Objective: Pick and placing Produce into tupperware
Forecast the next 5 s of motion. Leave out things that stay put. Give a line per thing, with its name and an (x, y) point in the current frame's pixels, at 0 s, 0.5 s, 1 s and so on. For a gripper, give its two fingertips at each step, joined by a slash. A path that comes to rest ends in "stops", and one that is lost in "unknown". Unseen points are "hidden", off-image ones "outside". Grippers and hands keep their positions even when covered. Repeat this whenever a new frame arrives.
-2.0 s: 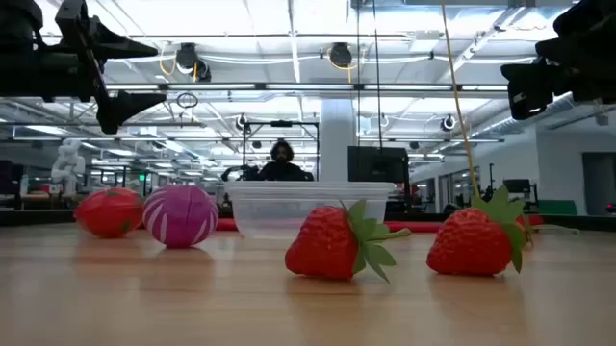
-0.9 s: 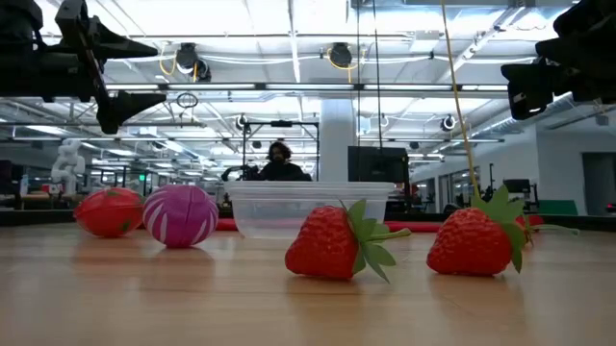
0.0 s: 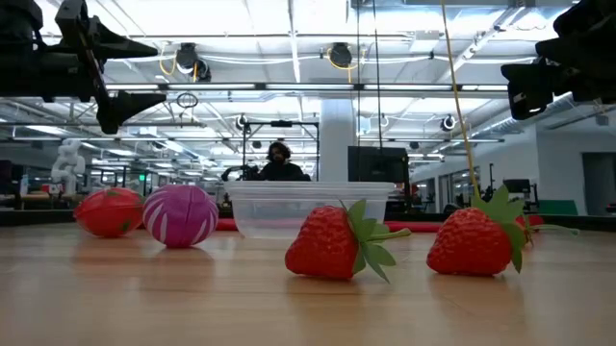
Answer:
robot's left gripper: (168, 97)/(160, 52) (168, 97)/(160, 53) (169, 95)/(158, 51) (116, 22)/outside (144, 55)/(140, 16) (162, 82)/(162, 52) (150, 93)/(159, 62) (130, 127)/(138, 98) (124, 146)/(113, 127) (134, 147)/(102, 132) (150, 163)/(117, 157)
robot's right gripper: (538, 70)/(506, 89) (538, 70)/(506, 89) (537, 55)/(505, 74) outside (459, 5)/(445, 13) (459, 40)/(443, 43) (453, 31)/(438, 36) (441, 13)/(428, 19) stops

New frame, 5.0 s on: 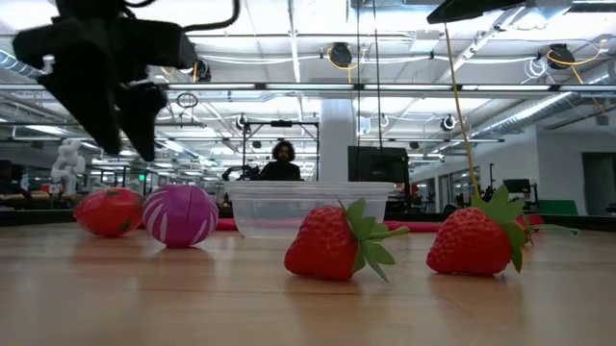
red toy fruit with green spots: (109, 212) (109, 212) (109, 212) (109, 212) (109, 212) (110, 212) (112, 212) (120, 176) (177, 95) (258, 56) (268, 120)
robot's left gripper: (150, 163)/(117, 157) (140, 189)/(104, 192) (130, 203)/(90, 209) (135, 206)/(98, 211) (128, 219)/(94, 227) (124, 220)/(100, 225) (127, 220)/(108, 224) (120, 200)/(100, 202) (182, 97)/(173, 86) (262, 72)/(264, 56) (273, 141)/(274, 128)

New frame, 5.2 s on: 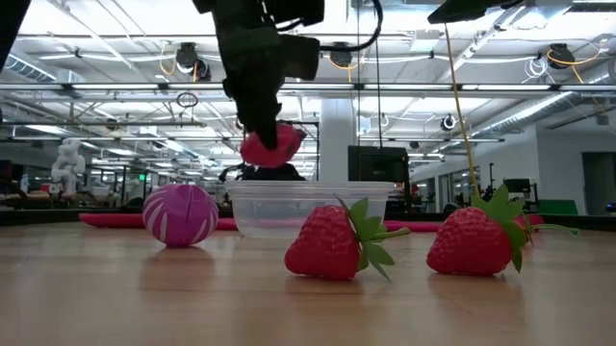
red toy fruit with green spots: (272, 145) (279, 165) (277, 172) (284, 171) (277, 186) (282, 187) (287, 187) (285, 197) (283, 206) stops
robot's left gripper: (273, 158)/(273, 149) (281, 177)/(280, 172) (280, 181)/(277, 176) (284, 181)/(282, 178) (276, 194)/(273, 194) (284, 194)/(281, 194) (291, 192)/(290, 191) (285, 219)/(283, 220) (286, 214)/(284, 216) (287, 213)/(285, 216) (289, 166)/(287, 160)

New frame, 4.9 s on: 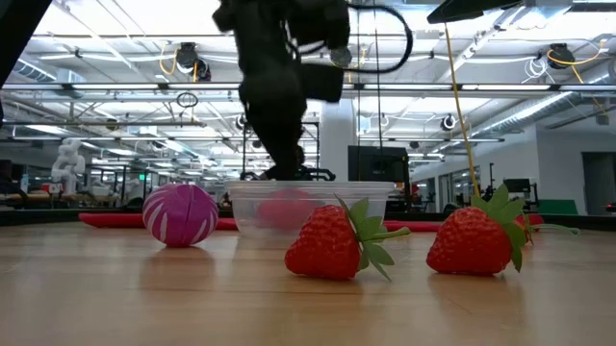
robot's left gripper: (295, 184)/(293, 181) (233, 106)/(227, 86) (186, 77)/(212, 54) (160, 102)/(206, 91) (171, 130)/(212, 132) (163, 124)/(196, 131) (147, 117)/(178, 126) (172, 120)/(213, 122) (172, 132)/(215, 141) (160, 158)/(200, 175) (152, 56)/(190, 31)
robot's right gripper: (440, 13)/(428, 20) (443, 19)/(431, 25) (446, 22)/(433, 29) (447, 22)/(434, 29) (448, 24)/(435, 31) (448, 24)/(435, 32) stops

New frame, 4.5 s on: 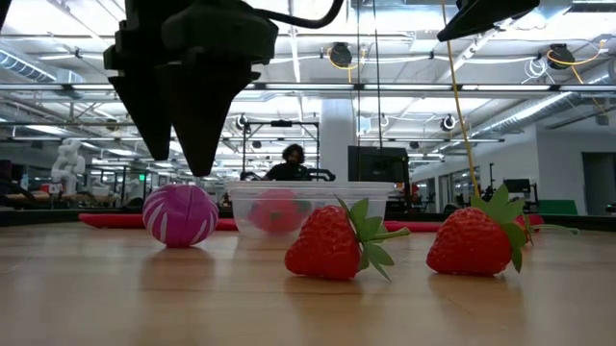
robot's left gripper: (160, 158)/(200, 175) (152, 56)/(190, 31) (149, 123)/(194, 82) (144, 170)/(191, 130) (159, 207)/(206, 180) (169, 237)/(215, 219) (172, 241)/(214, 228) stops

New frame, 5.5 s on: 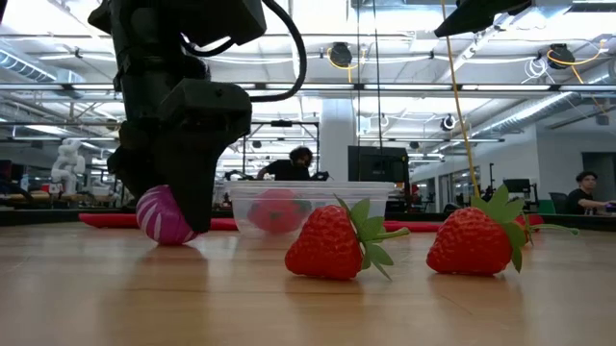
purple striped toy onion: (172, 214) (175, 202) (170, 214) (175, 215) (175, 215) (171, 215) (167, 214) (167, 214) (166, 207) (173, 187) (185, 205)
robot's left gripper: (177, 240)/(205, 235) (184, 228)/(210, 217) (173, 230)/(201, 216) (163, 195)/(192, 171) (166, 195)/(194, 174) (173, 211)/(203, 191) (165, 239)/(192, 226) (165, 242)/(192, 232) (167, 241)/(188, 234) (176, 197)/(199, 176) (220, 125)/(244, 90)

